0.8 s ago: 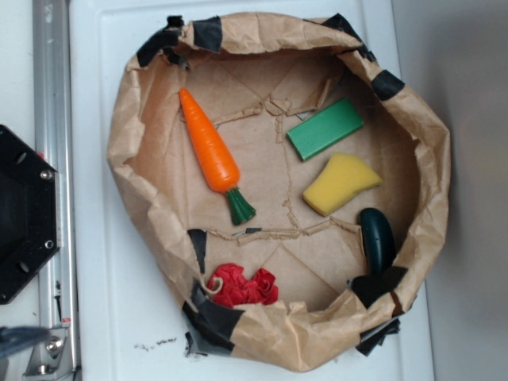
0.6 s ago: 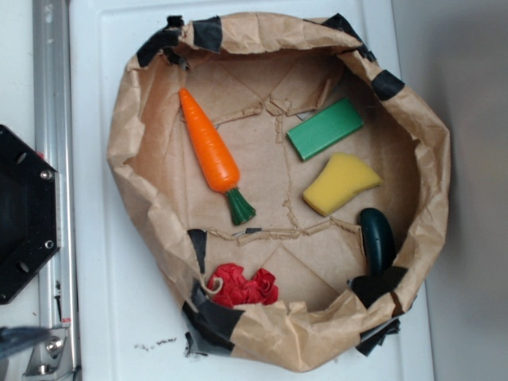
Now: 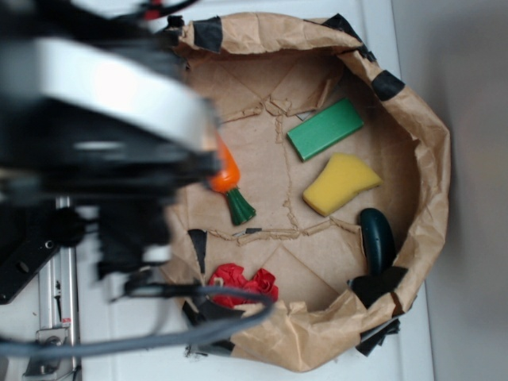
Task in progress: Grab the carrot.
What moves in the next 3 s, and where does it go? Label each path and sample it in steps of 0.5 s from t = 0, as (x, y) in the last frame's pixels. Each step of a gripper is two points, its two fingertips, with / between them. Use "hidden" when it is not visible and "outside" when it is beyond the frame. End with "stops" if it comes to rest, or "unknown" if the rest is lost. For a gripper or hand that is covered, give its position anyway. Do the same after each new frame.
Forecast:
orange toy carrot: (217, 157) (217, 157) (217, 157) (217, 157) (227, 161) (246, 166) (273, 170)
robot's right gripper: (148, 126)/(142, 234) (249, 113)/(237, 193) (251, 111)/(239, 191) (228, 138)/(199, 205) (227, 145)/(198, 204) (254, 147)/(237, 193) (289, 141)/(275, 201)

